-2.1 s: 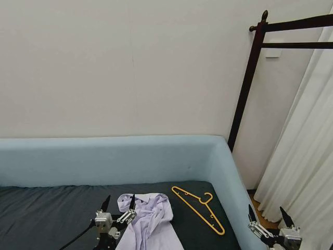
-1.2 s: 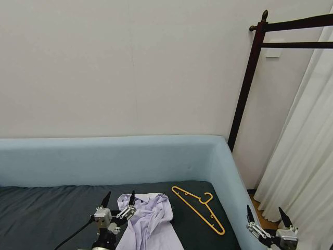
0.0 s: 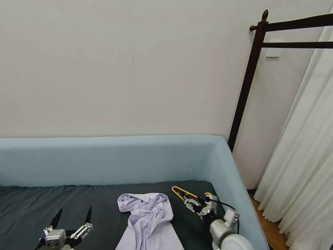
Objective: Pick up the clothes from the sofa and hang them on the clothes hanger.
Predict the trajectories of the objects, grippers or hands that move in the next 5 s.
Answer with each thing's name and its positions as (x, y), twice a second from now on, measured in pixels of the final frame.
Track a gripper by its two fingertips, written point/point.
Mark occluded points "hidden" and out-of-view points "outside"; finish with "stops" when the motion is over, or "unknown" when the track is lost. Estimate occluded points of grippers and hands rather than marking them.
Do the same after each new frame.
lavender shirt: (149, 225) (149, 225) (149, 225) (148, 224) (148, 222) (146, 216) (148, 218) (153, 222) stops
robot's left gripper: (62, 212)/(89, 209) (43, 224)/(71, 220) (38, 225)/(67, 221) (46, 219)/(74, 215) (46, 218)/(74, 214) (42, 221)/(70, 216) (41, 221)/(70, 216) (49, 219)/(77, 214) (41, 223)/(69, 218) (38, 228)/(68, 223) (26, 233)/(58, 226)
robot's right gripper: (198, 198)/(184, 193) (175, 201)/(161, 201) (169, 211)/(156, 213) (165, 212)/(162, 212) (163, 202)/(163, 202) (161, 148)/(161, 148) (166, 140)/(166, 140) (150, 236)/(150, 236) (153, 224)/(145, 226) (185, 189)/(171, 193) (188, 196)/(174, 200)

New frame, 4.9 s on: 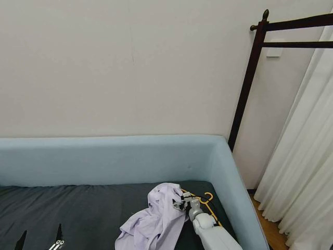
lavender shirt: (154, 222) (153, 222) (153, 222) (154, 226) (154, 230) (155, 231) (155, 231) (155, 231) (155, 231) (155, 229) (154, 221)
robot's left gripper: (26, 233)/(58, 226) (31, 232)/(62, 225) (32, 231)/(63, 225) (37, 227)/(67, 222) (47, 223)/(75, 218) (47, 223)/(75, 218) (48, 221)/(76, 217) (47, 223)/(75, 218) (48, 223)/(76, 218) (47, 224)/(75, 219) (54, 219)/(80, 214)
robot's right gripper: (188, 195)/(174, 198) (187, 203)/(178, 206) (181, 206)/(179, 206) (171, 219)/(171, 219) (176, 247)/(175, 248) (184, 232)/(173, 236) (191, 239)/(172, 238) (194, 226)/(182, 218) (190, 224)/(185, 221) (190, 221)/(190, 221) (182, 190)/(182, 190)

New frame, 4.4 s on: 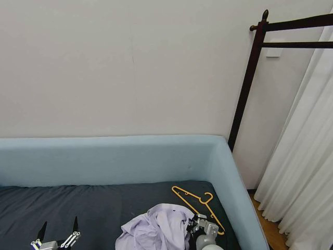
lavender shirt: (156, 231) (154, 222) (153, 213) (151, 206) (149, 207) (146, 204) (138, 187) (130, 171) (129, 183) (131, 202) (132, 218)
robot's left gripper: (47, 224)/(75, 219) (49, 222)/(76, 216) (100, 207)/(118, 210) (124, 215)/(134, 216) (122, 214)/(134, 214) (122, 212)/(125, 212) (102, 180)/(102, 180) (70, 118)/(70, 118) (92, 162)/(92, 162) (93, 174)/(94, 174) (94, 177)/(94, 177)
robot's right gripper: (189, 225)/(189, 225) (185, 199)/(185, 199) (160, 156)/(160, 156) (155, 156)/(155, 157) (153, 157)/(153, 157) (154, 157)/(154, 157) (166, 144)/(166, 144) (174, 111)/(174, 111) (158, 163)/(158, 163) (166, 187)/(163, 189) (204, 204)/(194, 207)

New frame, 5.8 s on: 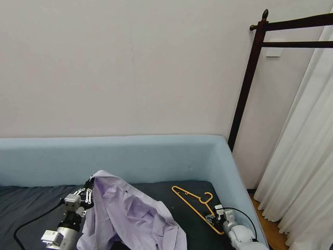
lavender shirt: (131, 218) (131, 218) (131, 218) (131, 217) (130, 217) (130, 218) (134, 217) (136, 213) (134, 204) (134, 200) (131, 209)
orange clothes hanger: (200, 208) (200, 208) (200, 208) (182, 205) (158, 202) (141, 200) (148, 193) (150, 190) (153, 179) (154, 171) (150, 179)
robot's left gripper: (93, 178)/(93, 178) (91, 177)/(91, 177) (94, 176)/(94, 176) (93, 176)/(93, 176) (95, 175)/(95, 175) (100, 179)/(100, 179) (100, 182)/(100, 182) (129, 191)/(129, 191) (131, 203)/(131, 203) (129, 199)/(139, 205) (107, 175)/(124, 196)
robot's right gripper: (217, 210)/(206, 213) (213, 212)/(205, 213) (213, 213)/(212, 213) (201, 191)/(201, 191) (187, 206)/(186, 207) (169, 204)/(168, 205) (178, 195)/(177, 195) (168, 205)/(167, 206) (176, 182)/(175, 183) (178, 170)/(177, 170) (172, 179)/(172, 180)

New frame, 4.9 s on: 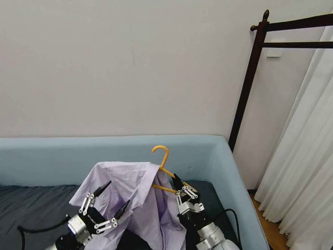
lavender shirt: (133, 206) (125, 221) (119, 223) (113, 226) (107, 228) (108, 226) (109, 223) (111, 221) (119, 219) (122, 213) (124, 208)
orange clothes hanger: (152, 176) (140, 191) (133, 192) (125, 193) (117, 194) (114, 191) (111, 188) (108, 187) (105, 187) (106, 188) (109, 186)
robot's left gripper: (109, 184)/(127, 201) (103, 170)/(112, 194) (101, 196)/(102, 214) (99, 209)/(99, 212) (95, 204)/(95, 205) (92, 196)/(92, 198) stops
robot's right gripper: (175, 176)/(174, 177) (165, 188)/(164, 188) (145, 194)/(145, 194) (145, 192)/(144, 193) (149, 191)/(141, 200) (158, 213)/(142, 229) (151, 215)/(142, 222) (148, 216)/(148, 216) (165, 184)/(165, 184) (172, 162)/(172, 162) (159, 156)/(159, 156)

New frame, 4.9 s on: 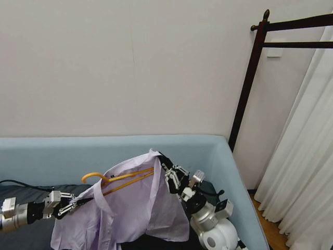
lavender shirt: (123, 208) (127, 206) (131, 203) (120, 199) (123, 217) (125, 227) (126, 235) (126, 238) (140, 216) (160, 191) (184, 180)
orange clothes hanger: (108, 186) (110, 182) (112, 177) (100, 167) (110, 191) (115, 204) (119, 213) (120, 216) (133, 182) (151, 143) (171, 121)
robot's left gripper: (90, 197)/(90, 198) (102, 194)/(102, 194) (98, 191)/(98, 191) (81, 172)/(81, 172) (88, 196)/(88, 196) (96, 214)/(96, 214) (99, 217)/(98, 218) (101, 217)/(100, 218) (90, 175)/(91, 188) (73, 134)/(87, 146) (89, 137)/(105, 145)
robot's right gripper: (163, 153)/(163, 153) (134, 192)/(134, 192) (129, 217)/(129, 217) (151, 211)/(147, 229) (171, 172)/(159, 196) (161, 200)/(155, 224) (157, 218)/(156, 227) (156, 221)/(156, 224) (169, 195)/(169, 197) (189, 156)/(188, 158) (210, 132)/(210, 134)

